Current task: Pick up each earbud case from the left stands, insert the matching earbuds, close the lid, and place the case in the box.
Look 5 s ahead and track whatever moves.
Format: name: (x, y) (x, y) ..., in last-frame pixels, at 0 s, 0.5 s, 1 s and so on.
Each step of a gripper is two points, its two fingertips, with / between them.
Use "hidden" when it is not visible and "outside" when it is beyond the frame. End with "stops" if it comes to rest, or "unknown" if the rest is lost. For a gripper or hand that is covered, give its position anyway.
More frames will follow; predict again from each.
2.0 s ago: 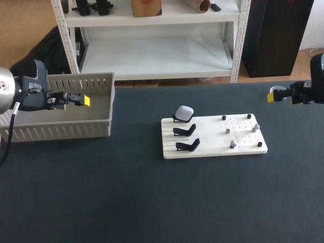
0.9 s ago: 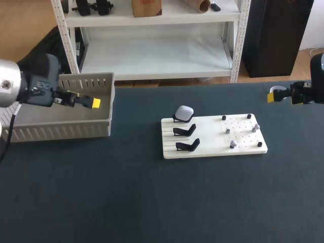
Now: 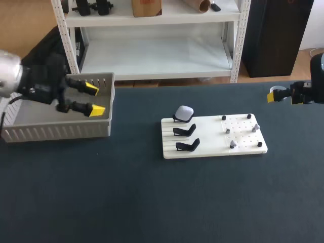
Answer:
lavender earbud case: (184, 113) (184, 113) (184, 113) (184, 113) (184, 113) (184, 113) (184, 113) (184, 113) (184, 113) (186, 111) (195, 105)
robot's left gripper: (96, 93)/(102, 111) (133, 89)/(140, 109) (155, 95)/(161, 114) (160, 98)/(166, 116) (173, 103)/(179, 121) (176, 106)/(181, 121) (178, 111)/(181, 120) (180, 113)/(183, 121) (182, 115)/(183, 119) (181, 113)/(182, 117) (182, 100)/(183, 105)
robot's right gripper: (270, 99)/(292, 101) (270, 99)/(292, 101) (270, 99)/(292, 101) (270, 99)/(292, 101) (270, 99)/(292, 101) (270, 99)/(292, 101) (270, 99)/(292, 101) (270, 99)/(292, 101) (270, 99)/(292, 101) (270, 99)/(292, 101) (262, 104)/(284, 103)

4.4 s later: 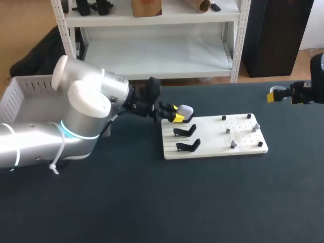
lavender earbud case: (184, 112) (193, 106) (202, 99) (210, 96) (210, 98) (206, 95) (195, 89) (192, 88) (190, 84) stops
robot's left gripper: (182, 114)/(183, 119) (181, 103)/(181, 108) (195, 92)/(197, 97) (207, 98)/(208, 103) (208, 99)/(209, 104) (205, 100)/(206, 105) (194, 90)/(195, 95) (192, 92)/(194, 96) (189, 88)/(191, 92) stops
robot's right gripper: (270, 99)/(292, 101) (269, 100)/(291, 102) (226, 108)/(248, 106) (215, 105)/(236, 104) (215, 102)/(237, 101) (220, 95)/(242, 92) (248, 109)/(273, 101) (252, 124)/(281, 116) (256, 131)/(279, 125) (254, 134)/(269, 129) (255, 133)/(266, 129)

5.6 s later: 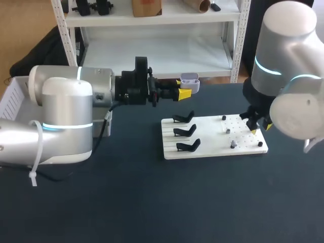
lavender earbud: (256, 128) (256, 128) (257, 127) (257, 121) (248, 108) (231, 91) (227, 84) (215, 78) (201, 72) (191, 66) (192, 72)
robot's right gripper: (255, 132)/(265, 128) (256, 132)/(264, 129) (256, 131)/(263, 128) (257, 127)/(261, 125) (247, 111)/(252, 108) (230, 94)/(234, 91) (225, 85)/(231, 83) (214, 80)/(220, 80) (201, 72)/(207, 74) (191, 66)/(196, 68) (193, 72)/(197, 75)

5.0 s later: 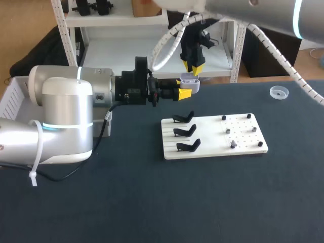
lavender earbud: (192, 72) (192, 77) (192, 78) (192, 79) stops
robot's right gripper: (193, 72)/(197, 75) (193, 78)/(196, 80) (192, 77)/(196, 80) (192, 80)/(196, 82) (190, 80)/(197, 84) (187, 73)/(204, 80) (198, 89)/(231, 102) (217, 104)/(250, 120) (220, 138)/(253, 151) (217, 146)/(246, 159) (221, 143)/(250, 153)

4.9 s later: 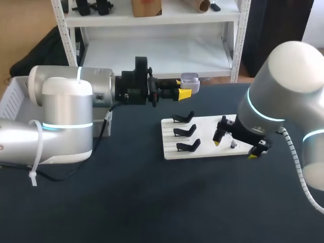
lavender earbud: (233, 144) (233, 144) (233, 144) (233, 144) (233, 144) (233, 144) (233, 144) (233, 144) (233, 144) (237, 139) (226, 114)
robot's right gripper: (220, 144)/(249, 155) (221, 142)/(251, 151) (223, 140)/(252, 151) (227, 146)/(245, 152) (228, 146)/(242, 150) (229, 146)/(241, 150) (231, 147)/(239, 150) (230, 147)/(238, 149) (232, 147)/(237, 149) (235, 141)/(240, 142) (223, 115)/(229, 114)

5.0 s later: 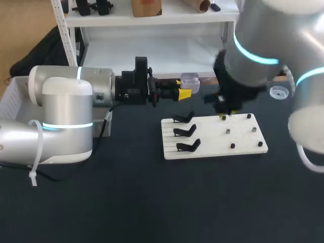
lavender earbud: (226, 114) (213, 100) (200, 86) (192, 78) (190, 78) (189, 79) (190, 79) (190, 81) stops
robot's right gripper: (223, 115)/(229, 114) (201, 83)/(207, 81) (188, 78)/(193, 76) (188, 76)/(193, 74) (186, 76)/(191, 74) (185, 78)/(190, 76) (187, 78)/(191, 76) (186, 81)/(191, 79) (186, 83)/(191, 81) (184, 83)/(192, 79) (185, 82)/(193, 78)

